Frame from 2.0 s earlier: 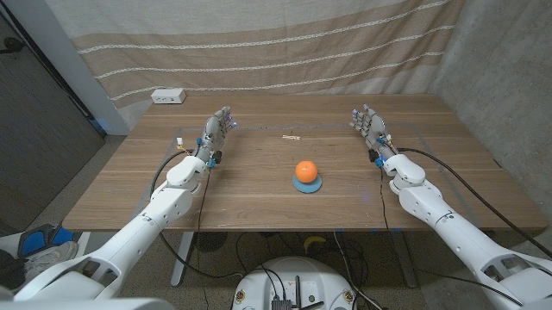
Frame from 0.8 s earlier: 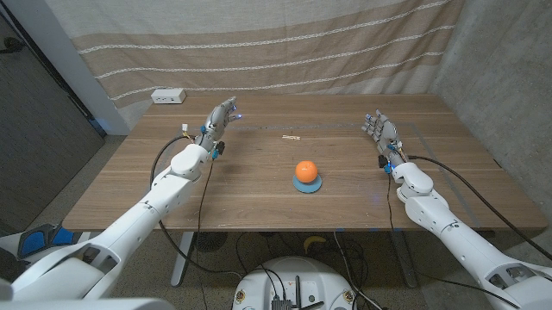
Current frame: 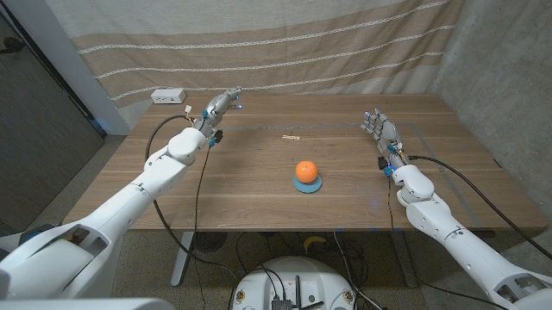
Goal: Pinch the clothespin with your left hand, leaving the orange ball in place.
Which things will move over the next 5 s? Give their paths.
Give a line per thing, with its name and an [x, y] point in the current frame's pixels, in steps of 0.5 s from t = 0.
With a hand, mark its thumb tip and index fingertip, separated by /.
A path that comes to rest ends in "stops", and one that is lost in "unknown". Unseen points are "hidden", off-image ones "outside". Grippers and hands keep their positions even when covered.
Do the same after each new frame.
left robot hand: [241, 107]/[241, 88] [245, 101]/[248, 85] [250, 96]/[256, 84] [255, 91]/[263, 83] [264, 90]/[269, 84] [272, 94]/[275, 86] [275, 100]/[277, 89] [276, 105]/[278, 94] [275, 110]/[279, 97] [277, 115]/[282, 102] [275, 120]/[284, 109]
right robot hand: [367, 114]/[376, 109] [366, 114]/[376, 110] [365, 115]/[375, 111] [364, 116]/[374, 112] [365, 117]/[375, 114] [366, 118]/[377, 114] [367, 119]/[378, 115] [368, 120]/[378, 117] [368, 122]/[380, 118] stops

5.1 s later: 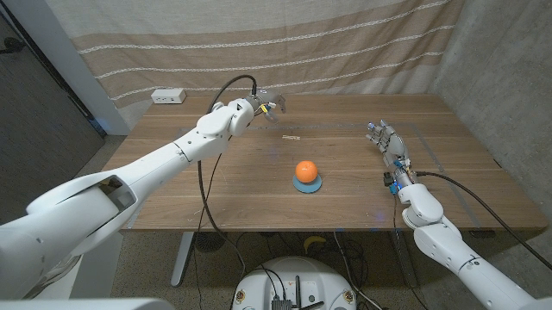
left robot hand: [275, 121]/[284, 110] [277, 125]/[285, 114] [277, 127]/[285, 116] [278, 129]/[286, 119] [280, 132]/[286, 122] [281, 135]/[287, 124] [282, 136]/[288, 127] [282, 137]/[288, 130] stops

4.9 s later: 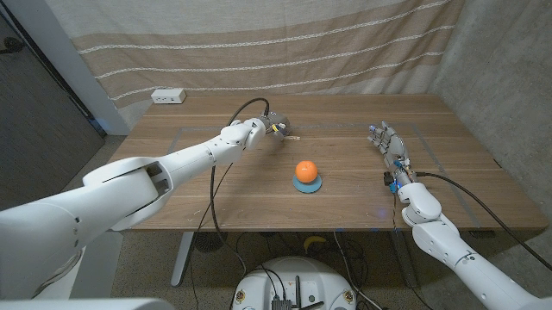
wooden clothespin: [292, 138] [292, 138] [292, 139] [291, 137] [291, 136] [291, 135] [290, 133] [290, 130] [292, 121] [295, 114] [293, 110]
left robot hand: [282, 140]/[287, 133] [284, 141]/[289, 134] [287, 144]/[292, 136] [287, 142]/[291, 135] [287, 140]/[291, 134] [287, 138]/[290, 133] [286, 137]/[288, 132] [285, 134]/[287, 129] [287, 126]/[288, 121] [289, 120]/[290, 115] [286, 117]/[287, 112]

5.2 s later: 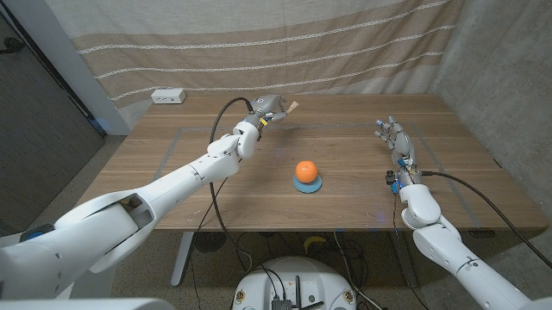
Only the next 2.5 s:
wooden clothespin: [292, 108] [287, 106] [284, 105] [281, 104] [277, 104] [273, 105]
left robot hand: [285, 115]/[285, 111] [281, 115]/[283, 110] [280, 114]/[281, 110] [278, 113]/[279, 109] [276, 113]/[276, 109] [273, 114]/[273, 109]
right robot hand: [379, 121]/[391, 116] [378, 121]/[389, 117] [377, 121]/[388, 118] [376, 121]/[386, 118] [373, 117]/[382, 115] [371, 115]/[379, 114]

